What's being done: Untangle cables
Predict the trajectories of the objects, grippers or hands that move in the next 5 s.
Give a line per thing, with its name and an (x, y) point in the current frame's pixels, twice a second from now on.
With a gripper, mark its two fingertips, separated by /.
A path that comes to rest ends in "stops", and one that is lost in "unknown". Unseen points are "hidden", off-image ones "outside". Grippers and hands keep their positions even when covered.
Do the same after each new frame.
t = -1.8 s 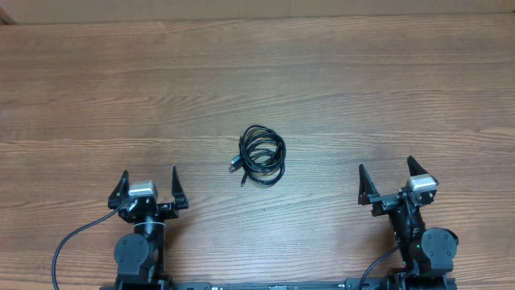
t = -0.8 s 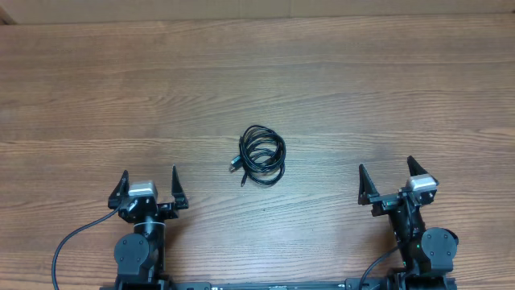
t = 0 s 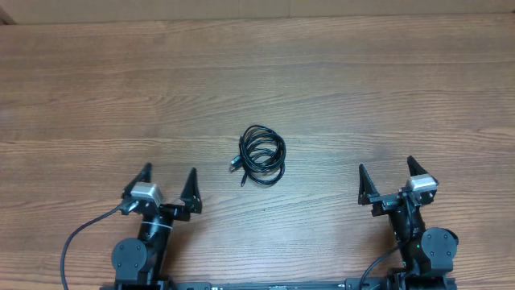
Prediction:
black cable with silver plugs: (262, 154) (262, 154) (262, 154) (262, 154) (262, 154) (262, 154) (262, 154) (262, 154) (262, 154) (266, 150) (275, 150)
black USB cable with slim black tip: (262, 156) (262, 156) (262, 156) (262, 156) (262, 156) (262, 156) (262, 156) (262, 156) (261, 156) (267, 158) (276, 167)
black USB cable: (263, 155) (263, 155) (263, 155) (263, 155) (263, 155) (263, 155) (263, 155) (263, 155) (263, 155) (268, 156) (277, 164)
robot's left gripper: (152, 164)/(192, 168) (144, 151)/(190, 167) (173, 151)/(214, 152) (189, 158)/(224, 151) (193, 158)/(226, 148) (195, 152)/(229, 143) (187, 148)/(223, 139) (185, 149)/(221, 141) (188, 149)/(224, 142) (200, 147)/(237, 144) (199, 152)/(237, 141)
robot's right gripper: (363, 165)/(406, 157) (363, 165)/(406, 157) (363, 165)/(407, 157) (332, 230)/(343, 185) (363, 177)/(383, 167) (326, 143)/(362, 144) (271, 132)/(301, 134) (274, 143)/(288, 146) (281, 149)/(286, 150) (268, 134)/(268, 134) (269, 115)/(269, 115)

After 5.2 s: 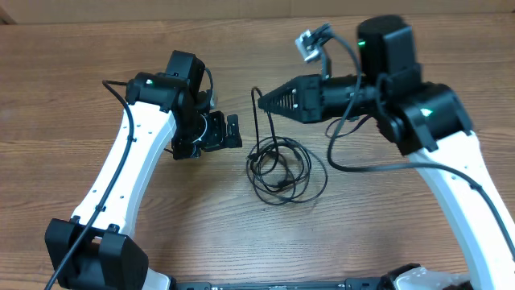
black cable with silver plugs: (278, 151) (280, 118) (284, 129) (287, 140) (288, 141) (288, 140) (288, 139) (283, 130) (266, 85) (224, 90) (206, 105)
black USB cable with slim black tip: (280, 172) (268, 177) stops
robot's left gripper: (200, 152)/(239, 143) (198, 152)/(237, 144) (211, 159)/(247, 154) (217, 108)/(250, 116) (239, 103)/(271, 122) (268, 104)/(276, 109) (280, 104)/(280, 104) (259, 84)/(259, 84) (239, 9)/(239, 9) (177, 18)/(177, 18) (170, 56)/(170, 56)
robot's right gripper: (262, 104)/(262, 104) (311, 61)/(311, 61) (314, 89)/(314, 89) (298, 81)/(298, 81) (291, 71)/(291, 71) (284, 70)/(284, 70) (284, 69)/(284, 69) (329, 46)/(320, 52) (350, 39)/(336, 48) (313, 73)/(302, 73) (262, 108)/(278, 116)

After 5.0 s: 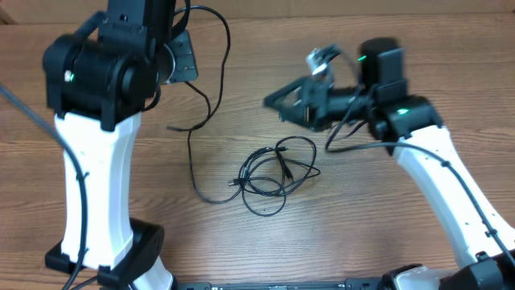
black cable with silver plugs: (206, 105) (220, 109) (228, 105) (224, 117) (238, 128) (251, 128) (278, 126) (267, 124) stops
robot's left gripper: (170, 56)/(170, 56) (197, 63)/(197, 63) (215, 69)/(215, 69) (199, 85)/(199, 85) (226, 92)/(226, 92) (214, 90)/(218, 90) (193, 94)/(235, 93) (189, 100)/(229, 91) (233, 107)/(263, 110) (259, 113)/(282, 122) (277, 118)/(278, 119)
robot's right gripper: (262, 108)/(278, 116) (226, 115)/(256, 107) (243, 95)/(263, 93) (244, 91)/(267, 89) (247, 88)/(270, 87) (264, 91)/(264, 91) (285, 64)/(285, 64) (264, 80)/(264, 80) (264, 83)/(264, 83) (268, 85)/(268, 85) (269, 88)/(269, 88)

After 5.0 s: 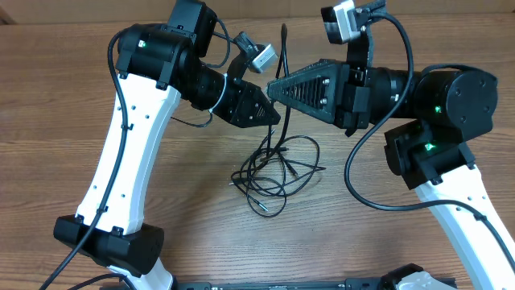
black cable with silver plugs: (269, 121) (262, 98) (247, 88) (259, 96) (278, 109) (281, 103) (282, 102) (282, 101) (275, 105) (254, 90) (232, 79)
black USB cable with slim black tip: (270, 180) (270, 180) (270, 178) (269, 178) (269, 177) (269, 177) (269, 177) (269, 177) (269, 177) (275, 164) (277, 149)
black USB cable: (282, 165) (282, 165) (282, 165) (282, 165) (282, 165) (283, 164) (283, 164) (283, 164) (283, 164) (286, 162) (291, 158)
robot's left gripper: (277, 118)/(278, 119) (243, 87)/(243, 87) (183, 19)/(183, 19) outside (168, 42)/(196, 40) (245, 84)/(283, 99) (277, 99)/(309, 121) (296, 110)/(308, 120) (300, 114)/(300, 114) (262, 38)/(262, 38) outside
robot's right gripper: (269, 88)/(269, 88) (285, 78)/(285, 78) (303, 88)/(303, 88) (332, 101)/(332, 101) (309, 63)/(309, 63) (309, 46)/(309, 46) (309, 44)/(309, 44) (308, 43)/(308, 43) (310, 39)/(309, 45) (345, 37)/(344, 80) (364, 81)/(371, 125)

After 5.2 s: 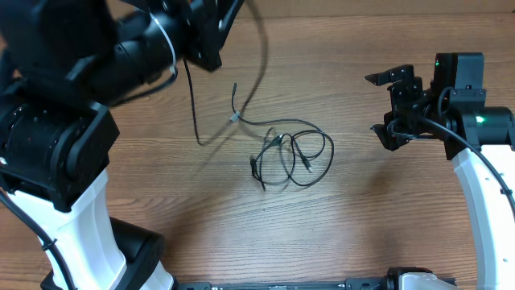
black cable with silver plugs: (223, 74) (198, 80) (178, 64) (245, 24) (179, 39) (103, 54) (42, 67) stops
black USB cable with slim black tip: (278, 143) (267, 146) (257, 142) stops
robot's left gripper: outside outside outside outside outside outside (35, 17)/(63, 2) (43, 32)/(78, 16) (47, 56)/(81, 40) (61, 53)/(92, 40) (100, 53)/(100, 52)

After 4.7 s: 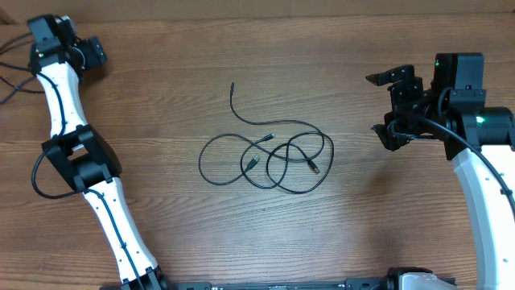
black cable with silver plugs: (42, 68) (48, 65) (50, 64) (49, 64) (47, 64) (50, 64) (72, 65) stops
robot's left gripper: (76, 60)/(102, 50) (114, 48)/(114, 48) (124, 37)/(124, 37) (68, 49)/(101, 40) (84, 60)/(117, 57) (103, 61)/(118, 61) (133, 53)/(151, 49) (144, 38)/(166, 20) (191, 41)/(230, 39) (208, 63)/(253, 68) (244, 147)/(286, 154)

